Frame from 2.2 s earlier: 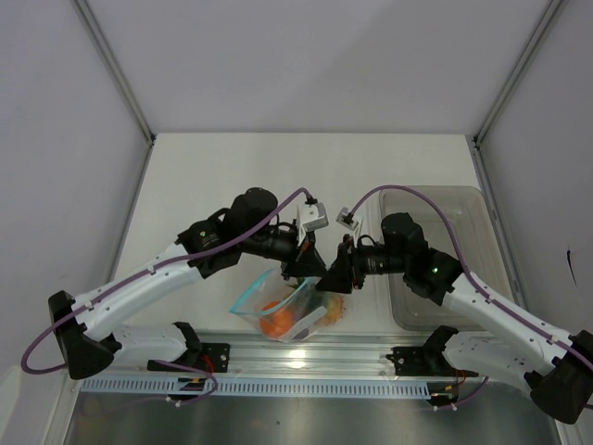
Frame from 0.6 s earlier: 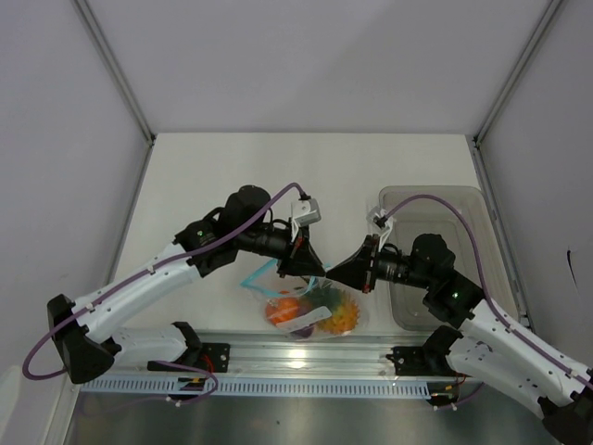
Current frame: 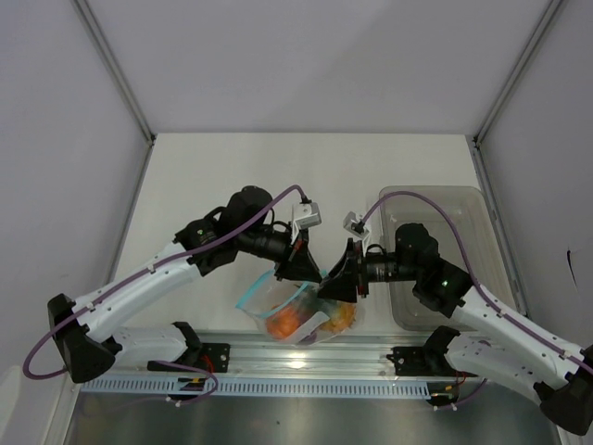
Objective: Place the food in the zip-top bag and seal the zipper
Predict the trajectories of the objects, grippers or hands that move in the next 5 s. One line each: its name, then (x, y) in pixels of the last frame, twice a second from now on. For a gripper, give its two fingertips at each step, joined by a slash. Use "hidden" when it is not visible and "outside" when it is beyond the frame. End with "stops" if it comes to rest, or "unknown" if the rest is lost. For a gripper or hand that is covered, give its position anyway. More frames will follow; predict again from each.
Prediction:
orange toy pumpkin: (283, 322) (280, 322) (276, 323) (276, 326) (281, 327) (286, 329) (276, 329) (279, 330) (285, 333) (289, 336) (277, 327)
purple toy onion: (303, 333) (300, 334) (297, 335) (297, 332) (303, 333) (308, 334) (298, 341) (302, 341) (310, 339) (313, 339) (298, 340)
robot's left gripper: (322, 278)/(322, 278) (320, 281)/(320, 281) (320, 284)/(320, 284) (319, 285)/(319, 285) (319, 283)/(319, 283) (315, 288)/(315, 288) (316, 288)/(316, 288) (316, 286)/(316, 286) (314, 282)/(314, 283) (312, 287)/(312, 287) (317, 282)/(317, 282)
robot's right gripper: (317, 293)/(319, 284) (313, 295)/(313, 292) (313, 297)/(313, 297) (316, 296)/(316, 296) (322, 281)/(322, 281) (312, 294)/(314, 284) (314, 296)/(314, 296) (315, 292)/(315, 292) (320, 274)/(320, 274) (317, 291)/(318, 276) (311, 302)/(311, 295)

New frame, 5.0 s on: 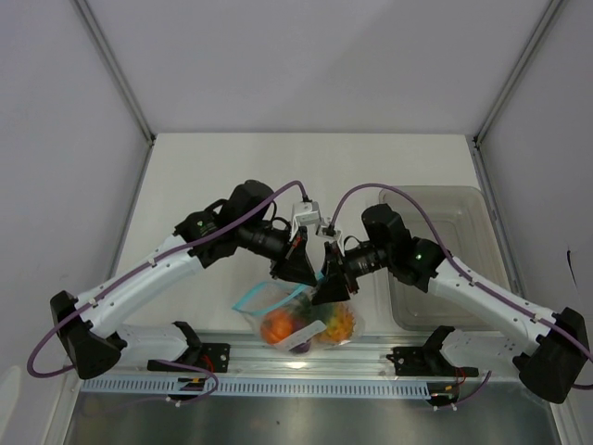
robot's left gripper: (317, 282)/(317, 282) (310, 275)/(314, 293) (307, 269)/(311, 278) (310, 268)/(314, 276) (310, 269)/(314, 275) (311, 271)/(313, 275) (311, 276)/(311, 276) (311, 282)/(311, 282) (310, 281)/(311, 283) stops
robot's right gripper: (311, 302)/(311, 295) (304, 302)/(304, 302) (304, 296)/(304, 296) (303, 293)/(303, 293) (303, 292)/(303, 292) (303, 292)/(303, 292) (302, 296)/(303, 293) (305, 298)/(305, 298) (304, 296)/(304, 296) (310, 279)/(310, 279) (308, 285)/(309, 282)

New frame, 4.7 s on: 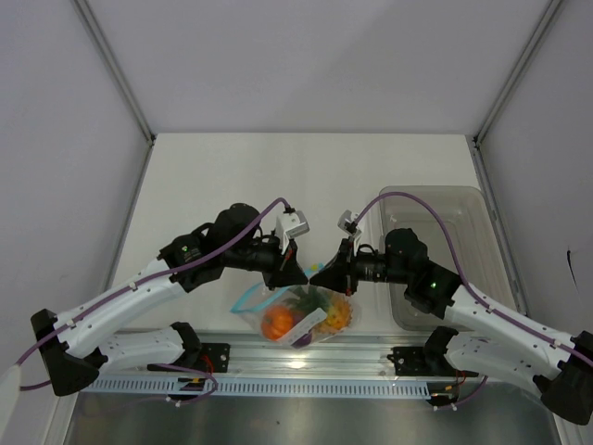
clear zip-top bag with blue zipper: (296, 309) (291, 311) (291, 311) (292, 313) (290, 312) (289, 311) (288, 310) (308, 308) (306, 311) (299, 311) (287, 307)
orange toy pumpkin: (276, 322) (270, 322) (269, 323) (271, 327) (271, 326) (270, 324) (268, 323) (287, 321) (289, 326) (285, 328) (273, 322)
purple toy onion: (299, 336) (291, 337) (290, 339) (292, 340) (292, 339) (291, 338) (289, 337) (308, 337) (313, 337) (309, 336) (295, 331)
robot's left gripper: (307, 280)/(307, 280) (306, 282)/(306, 282) (306, 285)/(306, 285) (307, 267)/(313, 281) (314, 266)/(317, 273) (312, 270)/(314, 275) (313, 272)/(313, 272) (314, 271)/(314, 271) (307, 282)/(307, 282) (310, 273)/(310, 273) (309, 270)/(309, 270)
robot's right gripper: (310, 279)/(310, 279) (305, 292)/(306, 285) (309, 292)/(309, 292) (308, 295)/(308, 295) (306, 290)/(306, 290) (305, 286)/(305, 286) (303, 287)/(303, 287) (319, 270)/(319, 270) (309, 273)/(313, 266) (322, 274)/(334, 253) (318, 284)/(328, 256)

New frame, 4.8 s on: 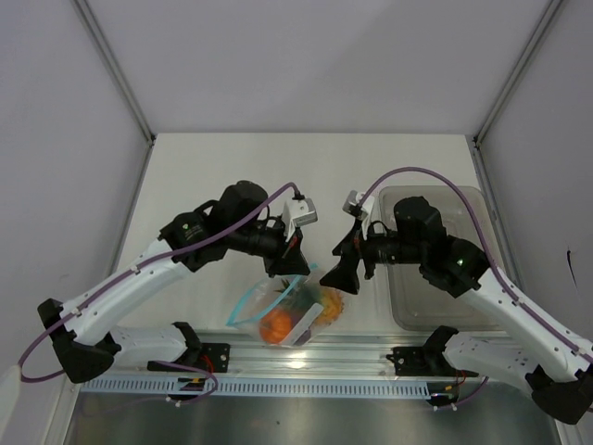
clear zip-top bag with blue zipper: (288, 309) (286, 303) (282, 301) (280, 302) (280, 303) (281, 303) (283, 299) (280, 299) (279, 301) (281, 305) (283, 299)
orange toy pumpkin: (275, 325) (268, 316) (263, 312) (262, 313) (263, 315) (263, 315) (266, 309) (262, 310) (261, 313) (263, 313) (265, 308)
purple toy onion: (298, 333) (289, 328) (283, 325) (282, 325) (282, 326) (284, 327) (284, 324) stops
robot's left gripper: (309, 271)/(309, 271) (312, 273)/(312, 273) (309, 276)/(309, 276) (307, 275)/(307, 275) (307, 277)/(307, 277) (308, 278)/(308, 278) (310, 272)/(310, 272) (292, 269)/(292, 269) (295, 278)/(295, 278) stops
robot's right gripper: (321, 280)/(332, 253) (316, 285)/(319, 267) (312, 282)/(313, 275) (309, 281)/(309, 275) (304, 280)/(304, 280) (305, 282)/(305, 282) (314, 272)/(314, 272) (324, 268)/(324, 268) (313, 275)/(316, 256) (305, 283)/(305, 270) (301, 276)/(301, 276)

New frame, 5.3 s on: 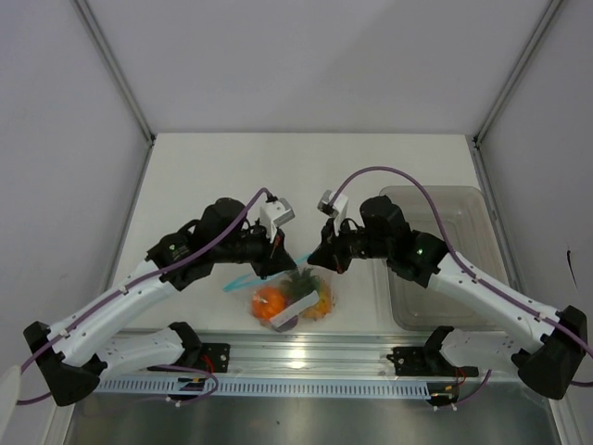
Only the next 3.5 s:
clear zip-top bag with blue zipper: (284, 292) (295, 273) (291, 272) (289, 273) (283, 267) (282, 241) stops
orange toy pumpkin: (268, 303) (272, 277) (269, 274) (264, 277) (262, 271) (263, 238) (267, 222) (267, 222)
toy pineapple: (310, 295) (310, 274) (309, 273) (307, 274) (305, 271) (302, 257) (296, 248) (296, 248)
purple toy onion: (284, 319) (283, 294) (278, 292) (276, 295) (274, 290) (269, 262) (268, 238) (268, 238)
robot's left gripper: (294, 264)/(294, 264) (268, 258)/(268, 258) (243, 255)/(243, 255) (221, 248)/(254, 258) (199, 234)/(234, 241) (216, 244)/(247, 254) (226, 257)/(253, 270) (237, 261)/(262, 274)
robot's right gripper: (310, 258)/(310, 258) (333, 245)/(333, 245) (333, 245)/(333, 245) (326, 251)/(326, 251) (324, 242)/(324, 242) (318, 213)/(318, 213) (300, 199)/(324, 190) (327, 225)/(361, 217)

